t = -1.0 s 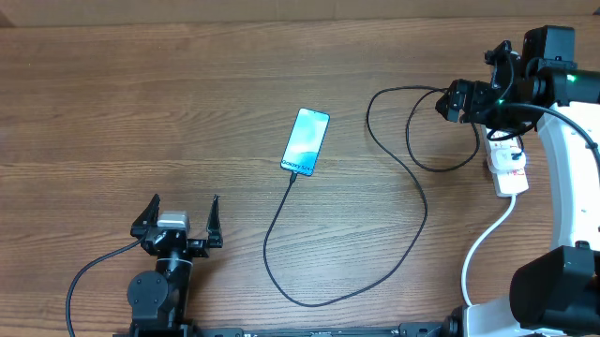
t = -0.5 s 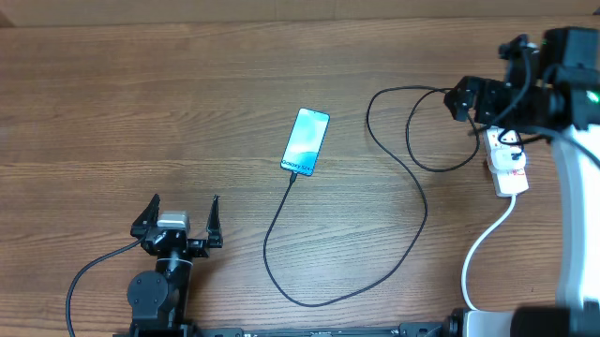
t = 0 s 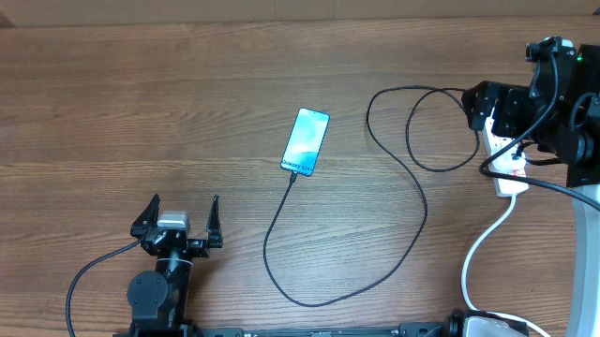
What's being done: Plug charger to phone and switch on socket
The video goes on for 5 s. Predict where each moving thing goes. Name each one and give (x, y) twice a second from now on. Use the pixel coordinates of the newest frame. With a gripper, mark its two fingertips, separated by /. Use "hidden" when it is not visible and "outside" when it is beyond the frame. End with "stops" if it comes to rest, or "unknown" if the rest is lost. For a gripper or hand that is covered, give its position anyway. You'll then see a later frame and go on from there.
robot's right gripper: (467, 99)/(521, 105) (453, 120)/(503, 125) (436, 145)/(481, 150) (426, 166)/(468, 171) (423, 164)/(464, 169) (416, 158)/(455, 160) (398, 167)/(435, 164) (397, 164)/(434, 159) (384, 177)/(419, 166) (383, 184)/(419, 172) (384, 192)/(420, 181)

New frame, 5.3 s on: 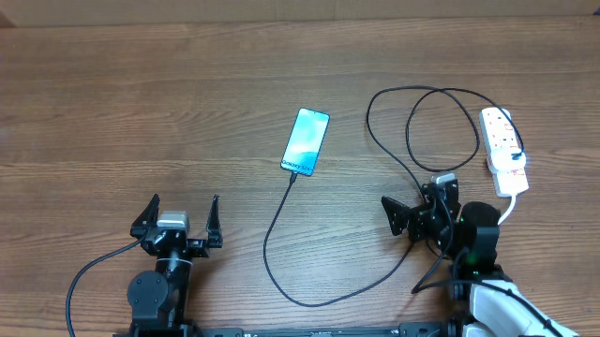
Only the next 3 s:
robot's right gripper: (386, 199)/(422, 187) (388, 209)/(426, 197) (392, 211)/(430, 199) (387, 213)/(427, 194) (392, 208)/(435, 188) (395, 207)/(440, 186) (395, 207)/(440, 186)

